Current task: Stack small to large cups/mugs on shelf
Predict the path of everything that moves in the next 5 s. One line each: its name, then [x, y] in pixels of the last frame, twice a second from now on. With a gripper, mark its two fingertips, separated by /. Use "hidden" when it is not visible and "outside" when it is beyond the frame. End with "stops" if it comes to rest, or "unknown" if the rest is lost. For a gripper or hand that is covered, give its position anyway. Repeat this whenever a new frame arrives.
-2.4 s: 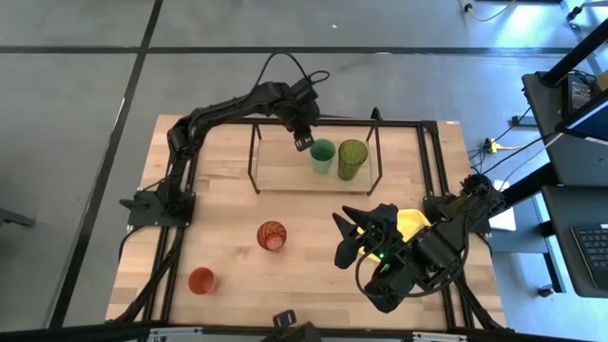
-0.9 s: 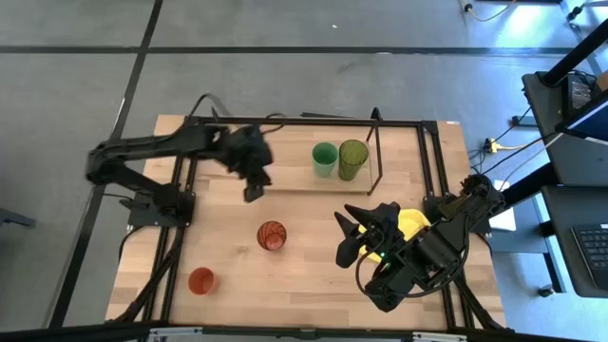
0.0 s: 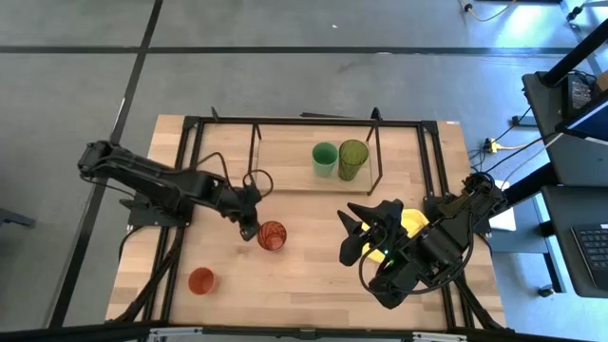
translucent orange textured cup: [272, 236] [277, 239] [277, 239] [277, 241] [280, 223] [288, 188] [294, 160] stops
robot's left gripper: [256, 219]/[259, 224] [263, 225]/[266, 230] [266, 229]/[269, 234] [270, 231]/[273, 236] [276, 227]/[276, 227] [282, 162]/[282, 162] [294, 148]/[294, 148] stops

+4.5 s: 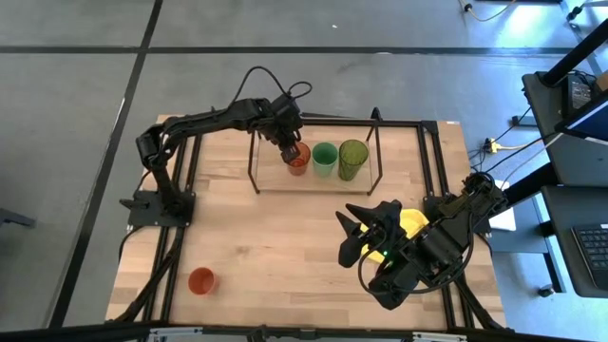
robot's left gripper: [294, 145]/[294, 145] [293, 145]/[294, 147] [295, 135]/[296, 137] [257, 173]/[258, 175] [206, 214]/[207, 216] [195, 253]/[194, 257] [199, 268]/[198, 271] [201, 269]/[201, 273] [202, 268]/[202, 271] [199, 272]/[199, 275] [205, 258]/[204, 268]

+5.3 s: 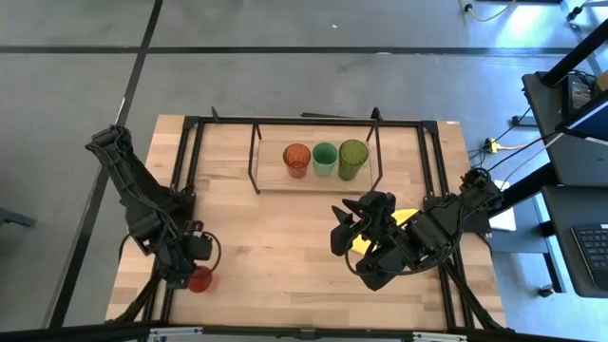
small red plastic cup: [199, 279] [199, 278] [199, 275] [205, 265] [242, 209] [264, 171] [265, 162] stops
robot's left gripper: [203, 259]/[200, 269] [203, 261]/[201, 271] [201, 260]/[200, 267] [207, 253]/[207, 253] [240, 197]/[240, 197] [264, 156]/[264, 156] [266, 153]/[266, 154] [271, 146]/[271, 146] [271, 150]/[271, 150] stops

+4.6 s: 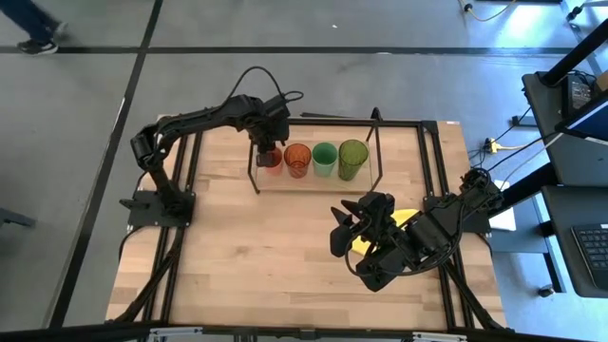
robot's left gripper: [273, 149]/[273, 149] [271, 152]/[271, 152] [271, 150]/[271, 152] [269, 149]/[269, 150] [291, 138]/[291, 140] [298, 201]/[297, 203] [248, 218]/[246, 220] [219, 226]/[217, 228] [205, 223]/[202, 225] [198, 222]/[196, 224] [232, 219]/[231, 221]
robot's right gripper: [332, 209]/[341, 203] [332, 208]/[342, 203] [332, 208]/[342, 203] [332, 208]/[342, 203] [335, 201]/[344, 195] [304, 233]/[303, 217] [287, 266]/[280, 253] [296, 241]/[294, 233] [319, 243]/[314, 230] [368, 226]/[360, 215] [383, 218]/[377, 208]

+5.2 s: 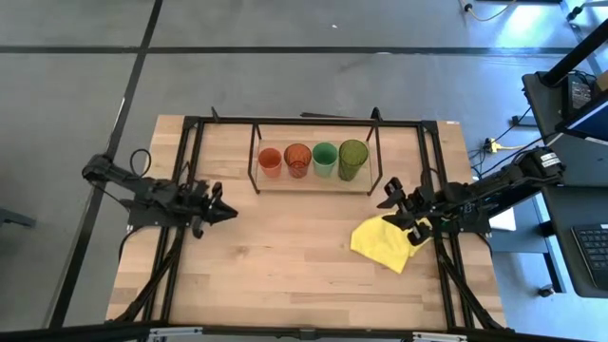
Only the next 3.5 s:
robot's right gripper: [382, 217]/[377, 207] [365, 228]/[363, 219] stops

